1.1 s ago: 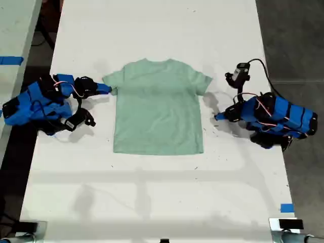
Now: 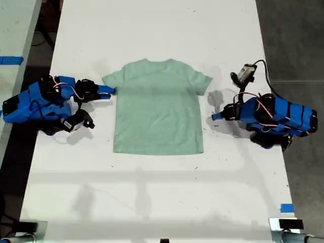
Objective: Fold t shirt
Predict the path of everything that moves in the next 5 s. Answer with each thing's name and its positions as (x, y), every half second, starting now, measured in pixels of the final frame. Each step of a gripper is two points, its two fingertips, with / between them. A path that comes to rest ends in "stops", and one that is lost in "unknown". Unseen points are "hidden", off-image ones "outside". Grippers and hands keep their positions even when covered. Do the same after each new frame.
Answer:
robot's left gripper: (111, 97)/(114, 95) (110, 95)/(119, 81) (109, 89)/(110, 88) (105, 80)/(106, 79) (105, 80)/(106, 79) (106, 74)/(106, 73) (107, 66)/(107, 66) (106, 68)/(106, 68) (99, 68)/(100, 67) stops
robot's right gripper: (215, 118)/(214, 118) (219, 79)/(212, 78) (208, 71)/(200, 70) (194, 67)/(193, 67) (168, 84)/(167, 85) (190, 60)/(186, 61) (213, 110)/(212, 110) (212, 110)/(211, 110) (219, 109)/(219, 109) (220, 109)/(219, 109) (222, 108)/(222, 108)

